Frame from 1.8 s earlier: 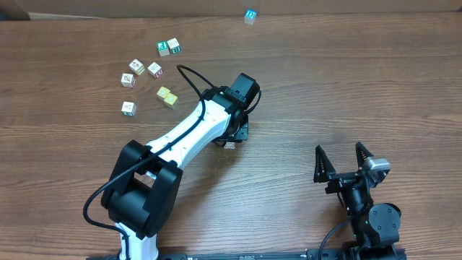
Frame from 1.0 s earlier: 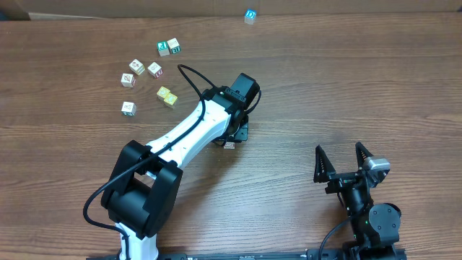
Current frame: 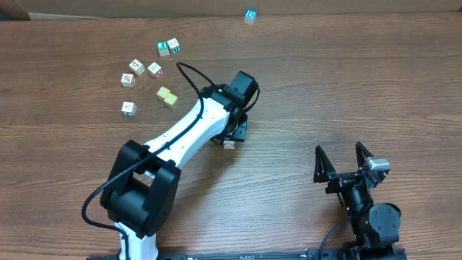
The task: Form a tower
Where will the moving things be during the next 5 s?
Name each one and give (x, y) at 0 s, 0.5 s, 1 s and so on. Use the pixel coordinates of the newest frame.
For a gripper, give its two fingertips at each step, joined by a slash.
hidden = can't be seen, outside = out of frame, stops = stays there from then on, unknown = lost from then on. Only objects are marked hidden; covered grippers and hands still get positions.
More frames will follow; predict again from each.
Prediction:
letter block with blue side: hidden (227, 121) (227, 121) (227, 121) (227, 121) (223, 122) (209, 124) (208, 125) (205, 124) stops
robot's left gripper: (218, 134)/(236, 135) (213, 103)/(234, 105) (212, 101)/(236, 103) (217, 102)/(239, 106) (219, 113)/(234, 116) (219, 117)/(231, 120) (199, 116)/(212, 116) (199, 123)/(213, 124) (197, 123)/(208, 122) stops

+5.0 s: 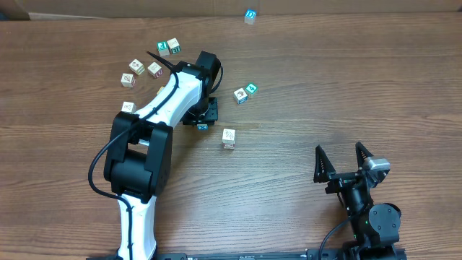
letter block with blue side: (202, 123) (201, 123) (201, 123) (201, 123) (201, 123) (202, 123) (202, 123) (201, 123) (197, 111) (198, 112) (211, 114)
robot's left gripper: (194, 124)/(206, 123) (195, 125)/(205, 124) (195, 124)/(205, 124) (195, 123)/(205, 122) (196, 123)/(205, 122) (196, 122)/(206, 122) (196, 124)/(207, 124) (197, 127)/(204, 126) (195, 109)/(202, 109) (194, 112)/(200, 113) (209, 113)/(216, 113)

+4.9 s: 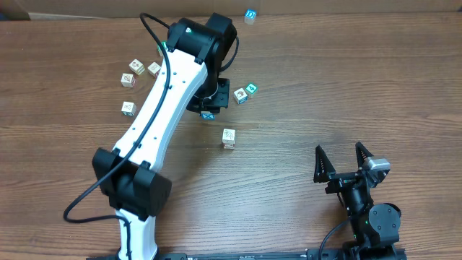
letter block with blue side: (208, 113) (222, 118) (227, 121) (230, 123) (231, 126) (230, 130) stops
robot's left gripper: (206, 112)/(212, 113) (221, 118)/(228, 119) (224, 118)/(231, 119) (228, 119)/(235, 120) (230, 128)/(237, 128) (226, 129)/(232, 130) (224, 134)/(231, 135) stops

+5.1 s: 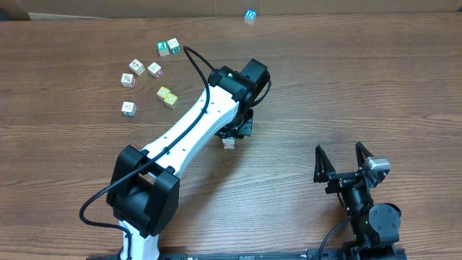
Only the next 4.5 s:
robot's left gripper: (223, 133)/(233, 134) (217, 133)/(238, 135) (216, 139)/(237, 140) (220, 141)/(236, 141) (222, 140)/(234, 140) (224, 140)/(232, 140) (221, 141)/(235, 140) stops

